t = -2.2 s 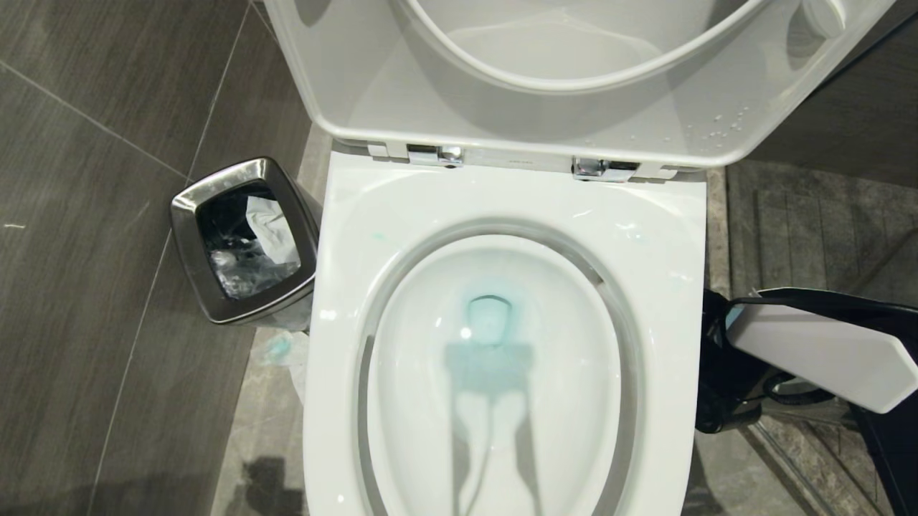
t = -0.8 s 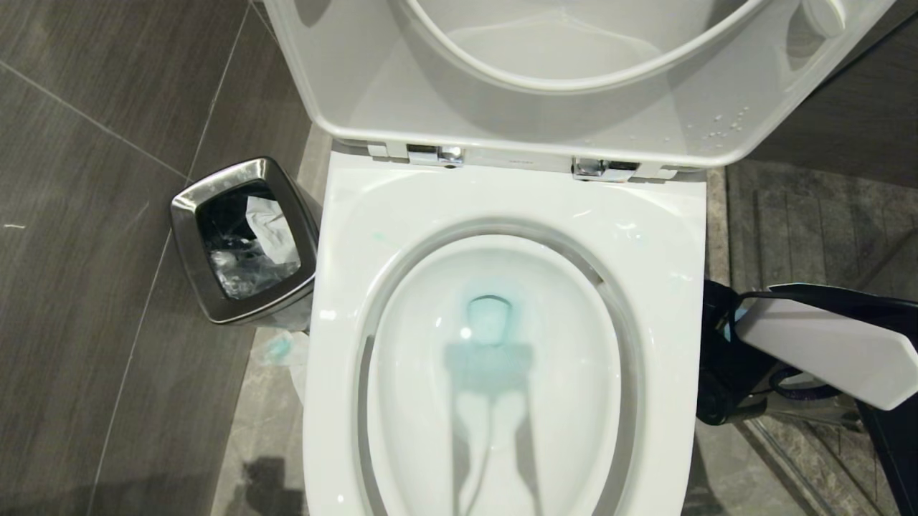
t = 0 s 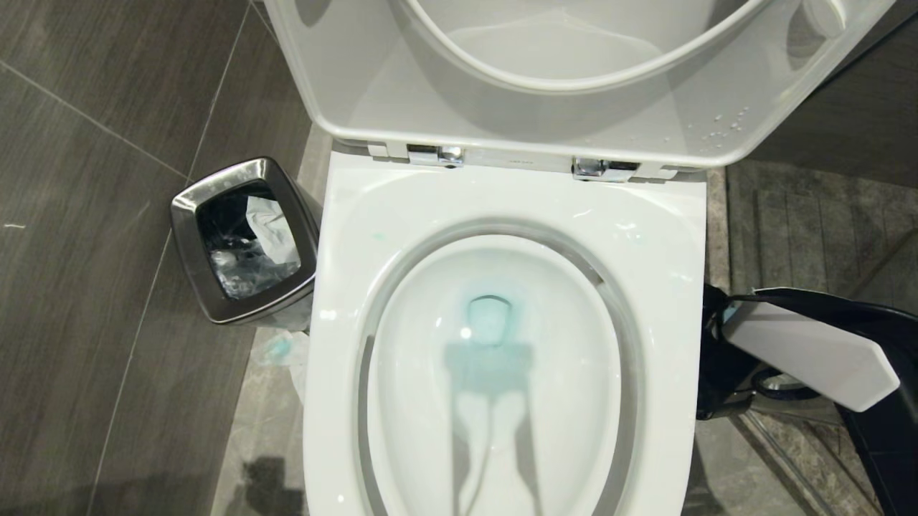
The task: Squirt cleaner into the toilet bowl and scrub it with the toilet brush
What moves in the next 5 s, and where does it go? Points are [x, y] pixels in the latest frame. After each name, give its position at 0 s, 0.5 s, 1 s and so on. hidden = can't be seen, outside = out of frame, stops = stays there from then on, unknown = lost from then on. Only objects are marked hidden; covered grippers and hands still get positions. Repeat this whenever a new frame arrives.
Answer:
white cleaner bottle with orange cap: hidden hidden hidden [671, 241] [689, 223] [719, 204] [769, 183] [823, 171] [866, 176] [895, 177] [907, 180]
robot's right gripper: [622, 278] [623, 273] [632, 271] [651, 261] [672, 234] [697, 218] [742, 206] [808, 193] [871, 194] outside outside

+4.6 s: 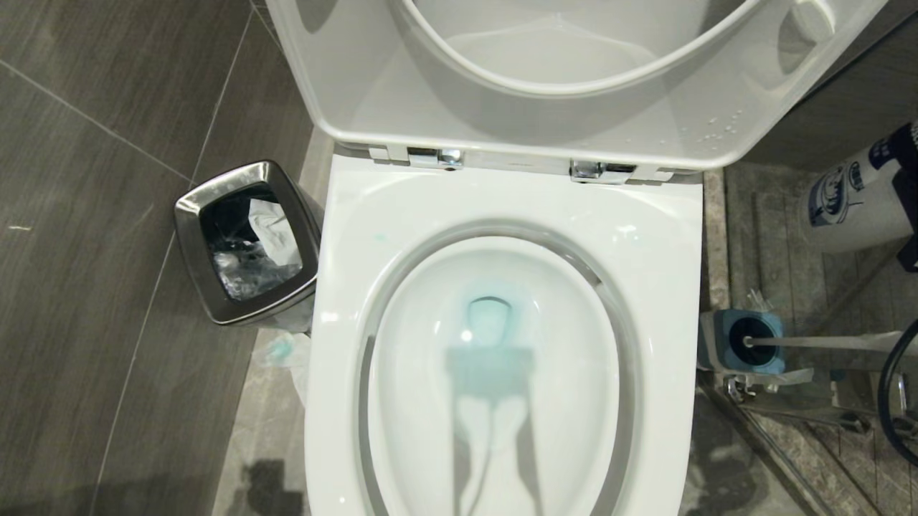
white cleaner bottle with orange cap: [901, 178] [908, 181] [915, 183] [917, 193] [917, 204] [917, 214] [901, 205] [858, 174] [806, 172] [767, 177] [754, 190]
robot's right gripper: outside outside outside outside outside outside outside [884, 200] [824, 198] [787, 202] [776, 205]

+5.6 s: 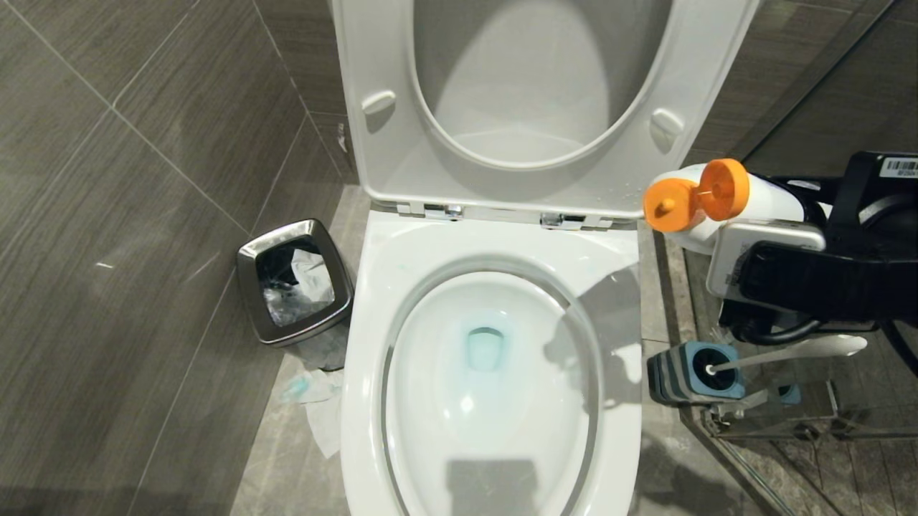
white cleaner bottle with orange cap: [749, 212] [741, 207] [734, 201] [725, 192] [713, 176] [709, 164] [700, 162] [707, 153] [711, 144] [711, 129] [714, 114]
robot's right gripper: [769, 215] [751, 217] [746, 216] [749, 191] [735, 173] [741, 152] [737, 150] [751, 130] [758, 116] [758, 111] [763, 90]

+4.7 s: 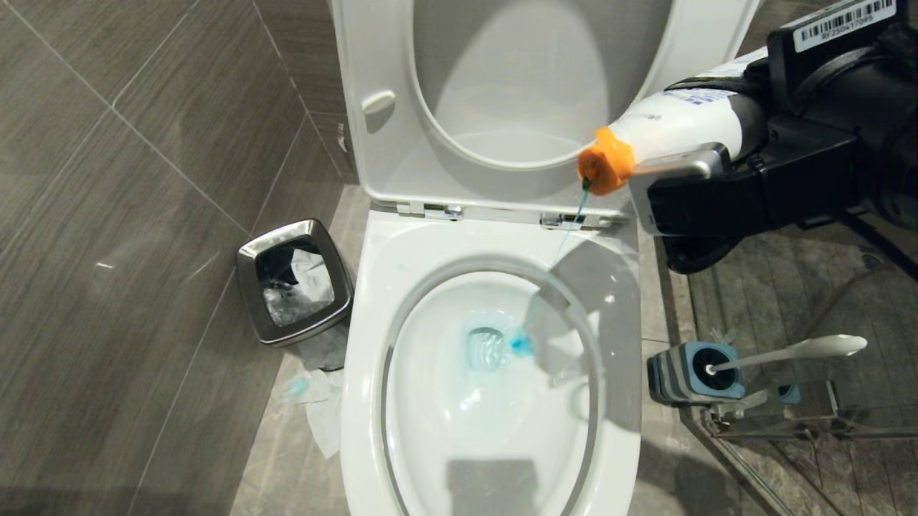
white cleaner bottle with orange cap: [711, 120] [719, 110] [746, 101] [788, 88] [828, 72] [868, 56] [897, 48] [897, 75] [886, 115] [888, 133] [896, 142]
robot's right gripper: [761, 93] [761, 93] [786, 94] [805, 89] [859, 38] outside outside outside outside outside outside

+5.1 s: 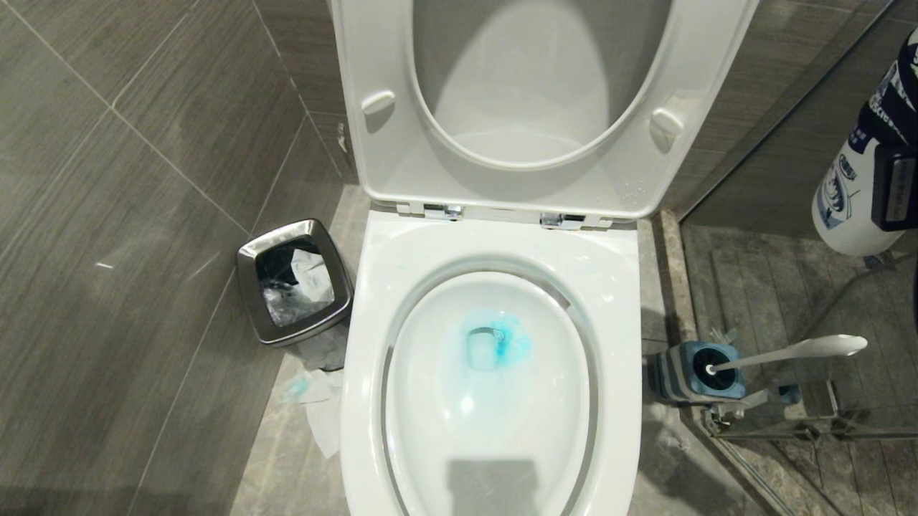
white cleaner bottle with orange cap: [898, 145] [839, 158] [809, 181] [784, 202] [746, 208] [704, 230] [681, 241] [671, 248] [661, 254] [652, 258] [647, 263]
robot's right gripper: outside [850, 163] [811, 207] [782, 231] [740, 232] [697, 251] [671, 257] [659, 267] [649, 273] [645, 275] [640, 278]

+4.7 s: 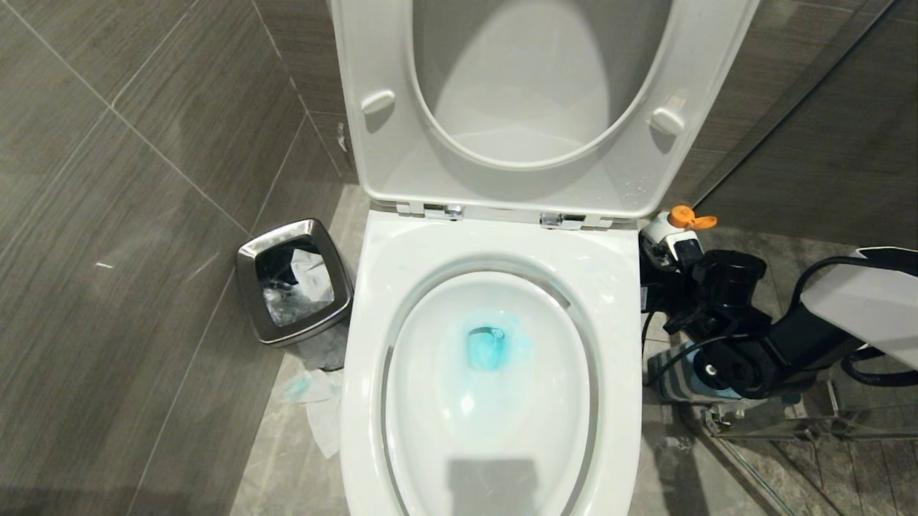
white cleaner bottle with orange cap: [650, 259] [644, 266] [630, 279] [624, 287] stops
robot's right gripper: [643, 277] [637, 278] [624, 290] [614, 296] [610, 298] [609, 295] stops

